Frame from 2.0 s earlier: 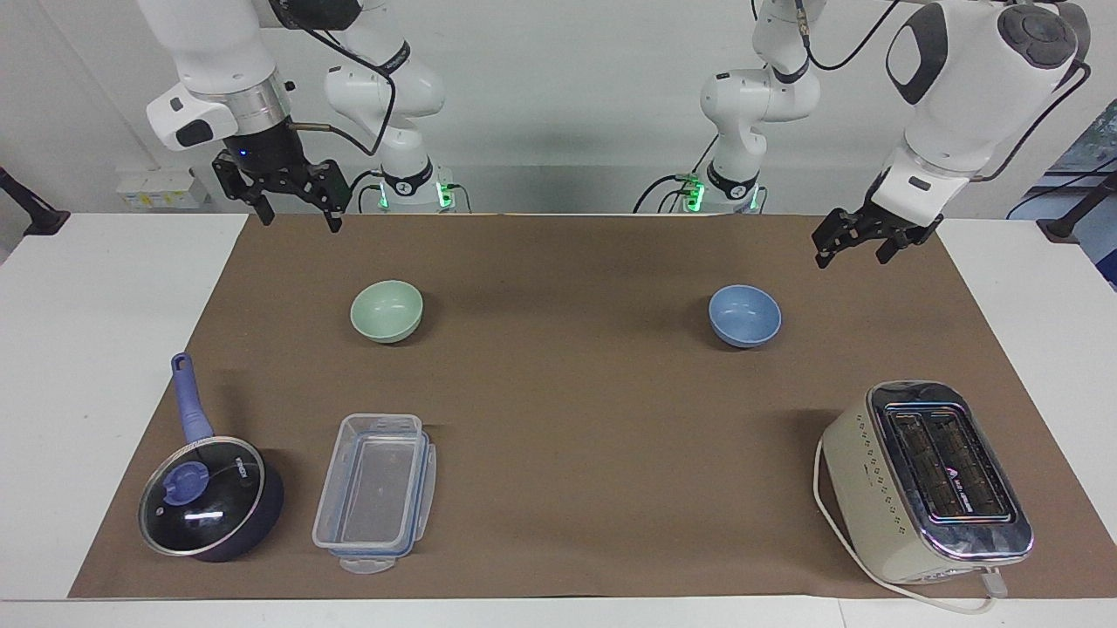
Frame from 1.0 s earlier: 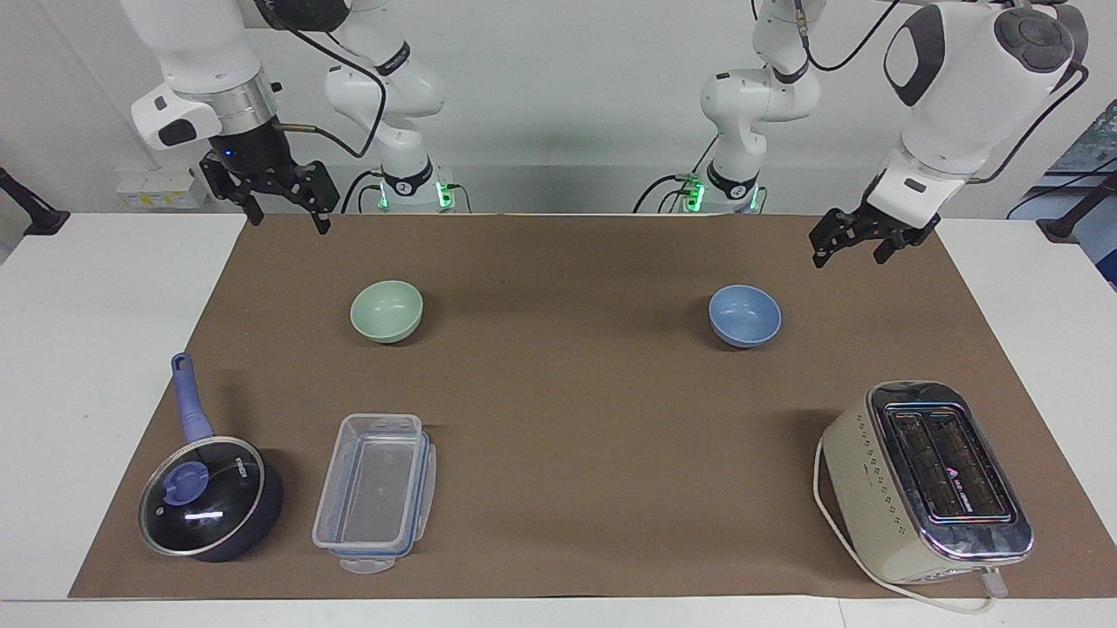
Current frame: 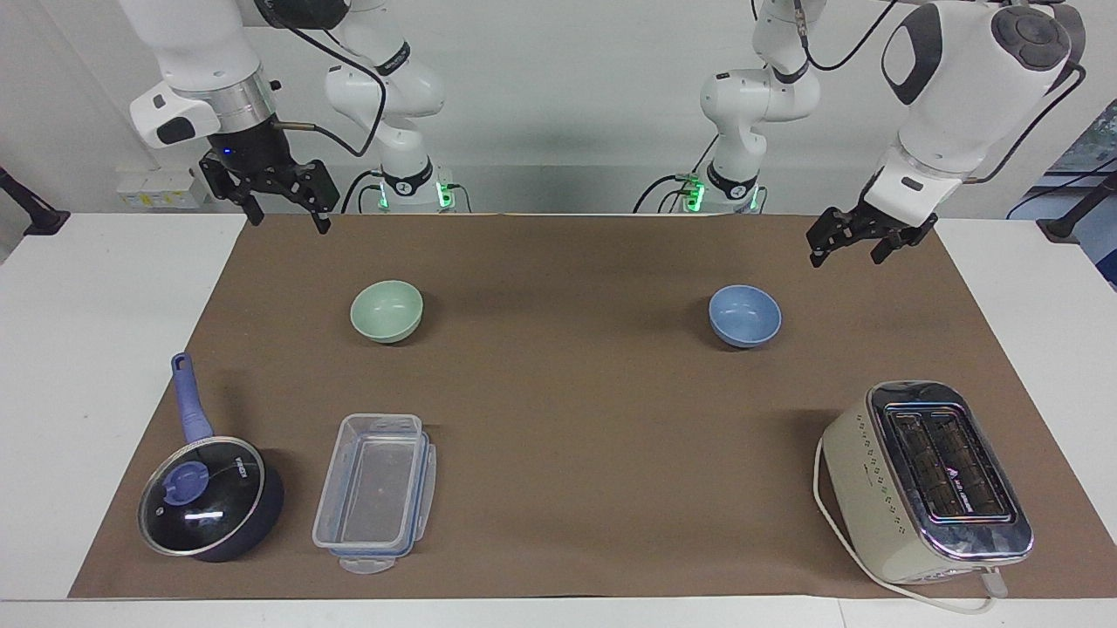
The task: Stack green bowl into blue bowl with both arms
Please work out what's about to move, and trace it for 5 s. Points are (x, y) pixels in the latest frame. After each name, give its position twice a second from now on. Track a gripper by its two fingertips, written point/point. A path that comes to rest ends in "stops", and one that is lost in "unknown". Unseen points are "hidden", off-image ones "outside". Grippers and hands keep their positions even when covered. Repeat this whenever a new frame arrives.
blue bowl: (743, 316) (743, 316) (743, 316) (743, 316) (743, 316) (743, 316) (743, 316) (743, 316) (741, 311) (739, 299) (710, 293)
robot's left gripper: (819, 262)/(876, 258) (814, 271)/(870, 266) (806, 278)/(860, 275) (800, 286)/(853, 287) (777, 302)/(826, 307) (743, 318)/(788, 324) (760, 311)/(806, 319) (754, 314)/(793, 320) (770, 320)/(772, 320) (776, 307)/(778, 307) (724, 299)/(726, 299)

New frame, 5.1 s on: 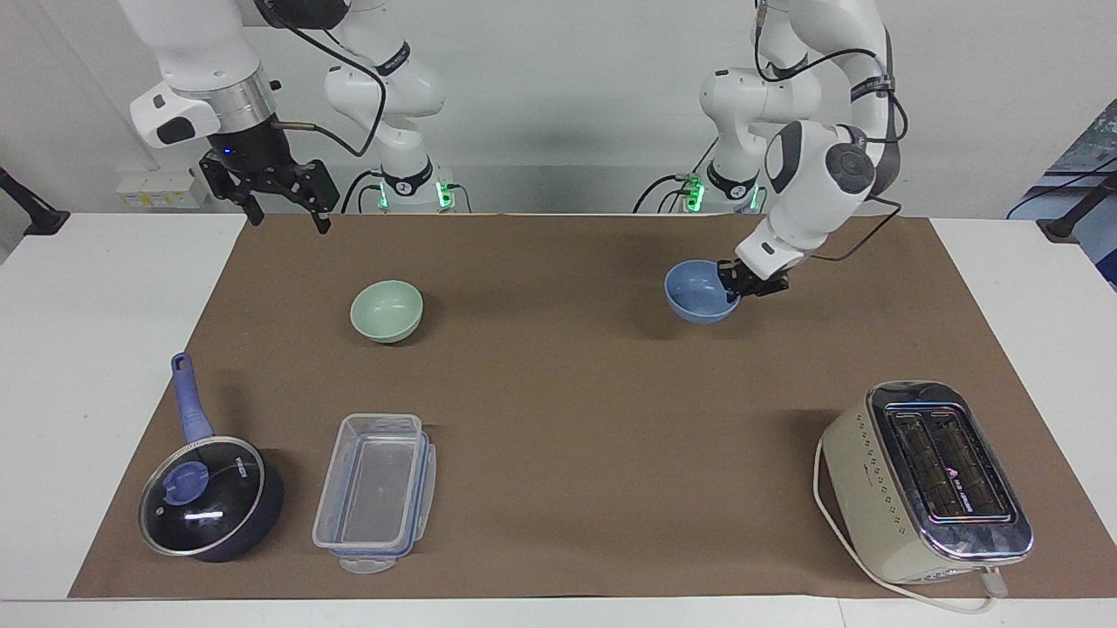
blue bowl: (702, 291) (649, 290) (610, 294) stops
robot's left gripper: (706, 298)/(708, 298) (646, 300)/(648, 300) (633, 303)/(652, 305) (694, 314)/(741, 316) (803, 298)/(858, 301) (831, 247)/(893, 250) stops
robot's right gripper: (261, 221)/(323, 229) (261, 221)/(323, 229) (259, 221)/(322, 229) (256, 221)/(318, 229) (256, 221)/(318, 229) (259, 221)/(321, 229) (260, 221)/(322, 229) (280, 247)/(338, 254) (309, 294)/(359, 299) (330, 316)/(375, 317) (335, 319)/(375, 319)

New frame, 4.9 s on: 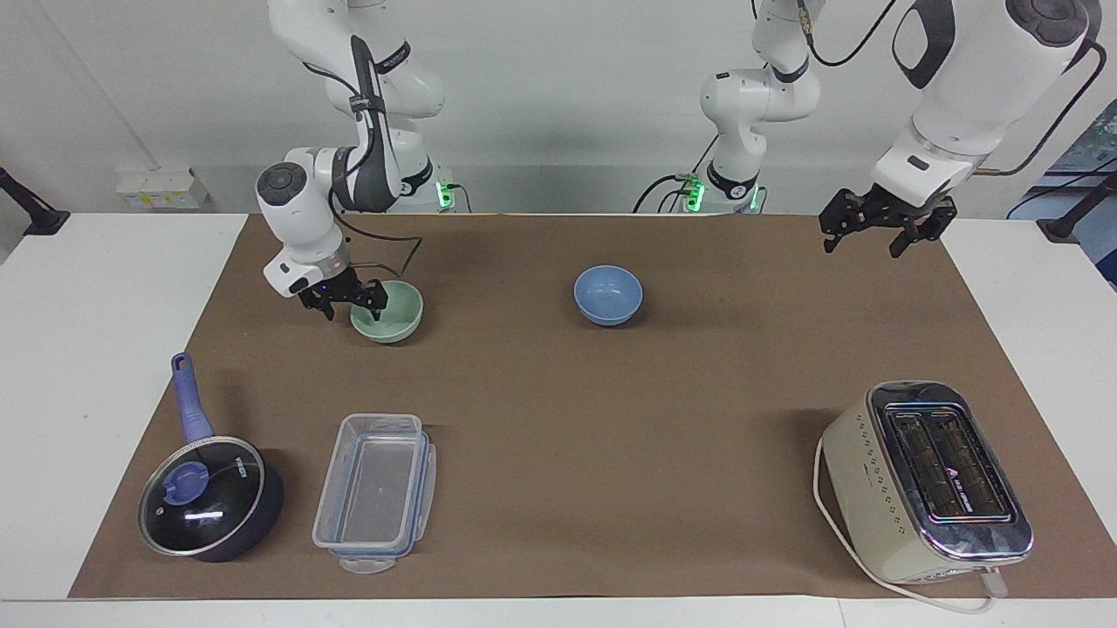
green bowl: (386, 310) (387, 310) (404, 302) (456, 282) (550, 258) (607, 269) (614, 283) (612, 285) stops
robot's right gripper: (333, 318)/(376, 318) (351, 321)/(362, 321) (368, 308)/(371, 308) (444, 283)/(446, 283) (513, 262)/(515, 261) (572, 272)/(574, 272) (581, 287)/(583, 287) (579, 289)/(581, 289) (569, 290)/(588, 288) (499, 277)/(543, 276) (337, 255)/(391, 255)

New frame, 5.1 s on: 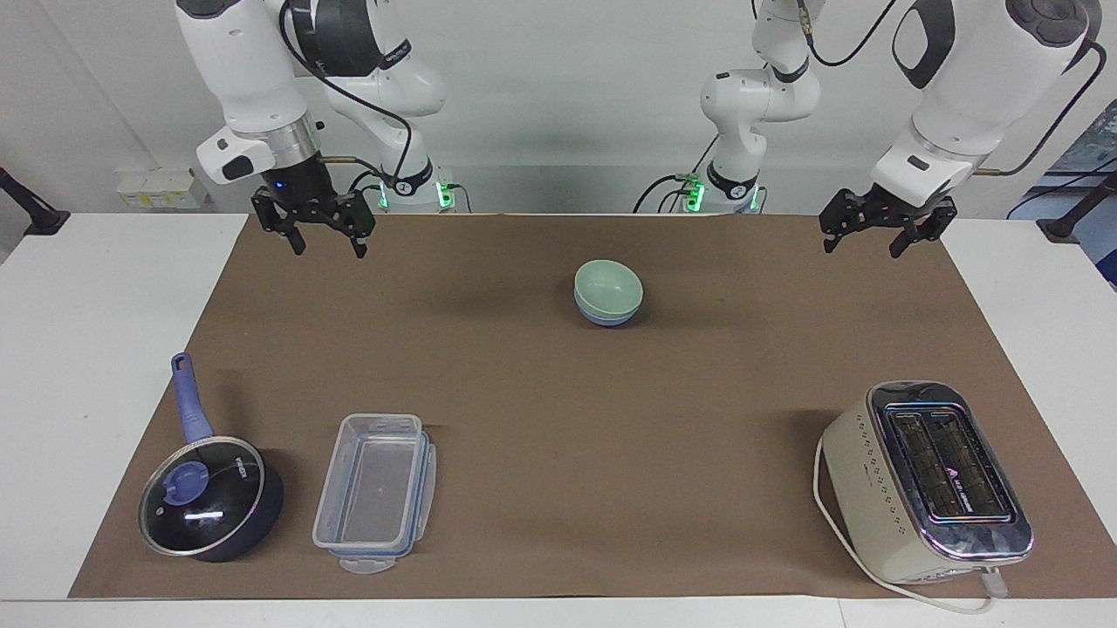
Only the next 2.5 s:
robot's right gripper: (299, 251)/(357, 254) (251, 231)/(317, 239) (248, 223)/(314, 231) (251, 219)/(314, 227) (259, 215)/(321, 223) (266, 215)/(328, 222)

